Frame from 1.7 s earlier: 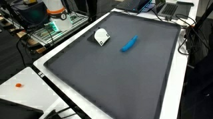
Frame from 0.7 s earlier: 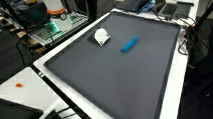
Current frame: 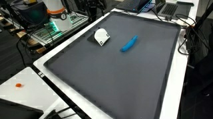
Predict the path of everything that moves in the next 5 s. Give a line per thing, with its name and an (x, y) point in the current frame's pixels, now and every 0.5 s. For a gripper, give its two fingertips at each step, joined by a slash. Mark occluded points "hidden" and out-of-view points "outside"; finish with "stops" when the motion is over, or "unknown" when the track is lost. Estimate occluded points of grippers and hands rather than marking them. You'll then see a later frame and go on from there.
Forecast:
white dough scraper: (102, 36) (102, 36) (102, 36) (102, 36) (103, 36) (104, 34) (111, 25) (121, 19) (132, 17) (136, 21) (136, 22)
gripper: (90, 16)/(103, 15) (95, 24)/(107, 24) (95, 30)/(107, 30) (98, 33)/(106, 33) (103, 34)/(104, 34) (105, 33)/(105, 33) (110, 22)/(110, 22) (122, 13)/(122, 13) (130, 15)/(131, 15) (134, 19)/(135, 19) (135, 20)/(135, 19)

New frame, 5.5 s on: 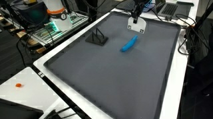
white dough scraper: (137, 25) (139, 30) (139, 32) (139, 34) (139, 35) (137, 36) (135, 35) (133, 33) (133, 31) (135, 30) (135, 32)
gripper: (135, 23)/(135, 23) (138, 28)/(138, 28) (138, 31)/(138, 30) (138, 32)/(138, 31) (137, 33)/(137, 33) (136, 34)/(136, 34) (134, 33)/(134, 33) (131, 31)/(131, 31) (132, 29)/(132, 28) (133, 28)/(133, 28) (133, 31)/(133, 30)

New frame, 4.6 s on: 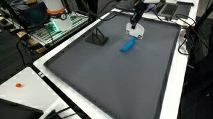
white dough scraper: (135, 30) (135, 33) (134, 35) (133, 36) (133, 37) (132, 36) (131, 35) (131, 34) (133, 33) (133, 35) (132, 36)
gripper: (133, 29)/(133, 28) (133, 31)/(133, 31) (132, 33)/(132, 33) (132, 34)/(132, 34) (131, 35)/(131, 34) (131, 34)/(131, 34) (129, 33)/(130, 33) (129, 32)/(129, 31) (132, 31)/(132, 31) (131, 33)/(131, 33) (130, 35)/(130, 34)

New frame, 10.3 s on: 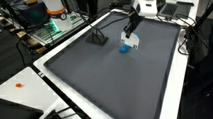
white dough scraper: (130, 40) (129, 42) (128, 43) (127, 44) (125, 42) (124, 40) (124, 35) (122, 29) (116, 28) (111, 30) (107, 32)
gripper: (127, 38)/(127, 37) (126, 40)/(126, 40) (125, 41)/(125, 41) (124, 42)/(124, 41) (123, 40)/(123, 40) (121, 38)/(121, 38) (122, 32)/(122, 32) (121, 24)/(121, 24) (114, 23)/(115, 23) (107, 23)/(108, 23) (105, 27)/(106, 27)

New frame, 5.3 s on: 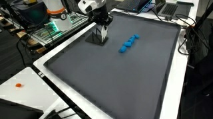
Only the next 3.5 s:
white dough scraper: (104, 33) (104, 34) (103, 36) (103, 36) (102, 36) stops
gripper: (105, 29)/(105, 29) (104, 31)/(105, 31) (104, 32)/(105, 32) (104, 33)/(105, 33) (102, 33)/(106, 34) (96, 29)/(108, 30) (92, 21)/(107, 20) (99, 7)/(114, 2)

